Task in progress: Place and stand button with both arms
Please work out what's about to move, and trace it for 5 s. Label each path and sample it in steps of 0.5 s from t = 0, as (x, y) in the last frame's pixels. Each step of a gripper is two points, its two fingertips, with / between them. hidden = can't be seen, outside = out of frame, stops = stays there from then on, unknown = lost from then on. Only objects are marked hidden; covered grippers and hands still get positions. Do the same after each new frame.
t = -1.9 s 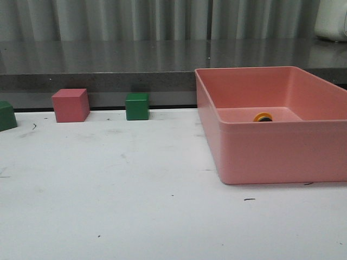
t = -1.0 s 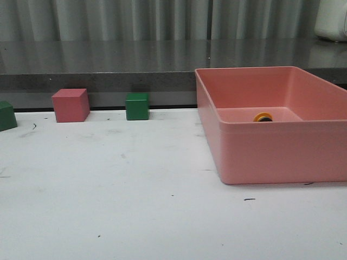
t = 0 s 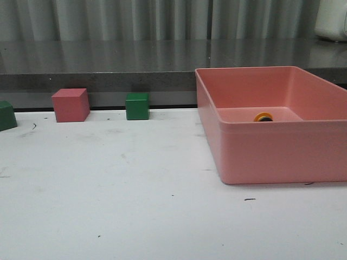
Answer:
yellow-capped push button: (273, 132) (273, 132) (273, 132) (273, 132) (273, 132) (273, 132) (273, 132) hidden hidden (217, 74) (180, 105)
robot's right gripper: outside outside outside outside (308, 59)/outside (271, 105)/(306, 105) (254, 126)/(287, 127) (262, 137)/(285, 138) (262, 123)/(282, 123) (203, 82)/(224, 80) (122, 113)/(151, 112)

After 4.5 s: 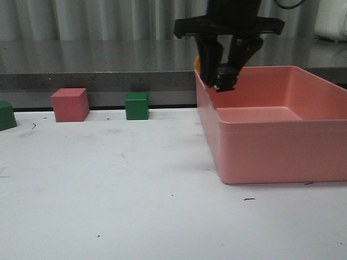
yellow-capped push button: (217, 74) (180, 105) (143, 135) (107, 165) (105, 165) stops
robot's right gripper: (204, 82)/(225, 80) (123, 113)/(151, 112) (101, 153)/(128, 155) (93, 173)/(118, 176) (88, 153)/(120, 156) (121, 52)/(156, 46) outside outside outside stops

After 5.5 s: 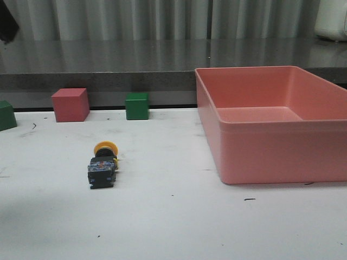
yellow-capped push button: (103, 165) (103, 165) (103, 165) (103, 165) (103, 165) (102, 165) (97, 165) (69, 105) (6, 106) (19, 119) (32, 133)
robot's left gripper: outside/(10, 43) (57, 110)/(95, 108) (82, 141)/(121, 140) (87, 165)/(125, 163) (97, 163)/(122, 161) (94, 168)/(119, 166) (95, 170)/(113, 169) (75, 104)/(92, 104) (4, 98)/(23, 97) (9, 92)/(27, 92) (35, 128)/(50, 127)

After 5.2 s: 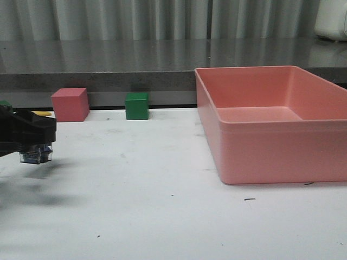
yellow-capped push button: (37, 138) (38, 144) (40, 149) stops
robot's left gripper: (40, 134)/(56, 134) (48, 135)/(63, 134) (39, 148)/(59, 147) (15, 148)/(47, 146) outside outside outside outside outside outside outside

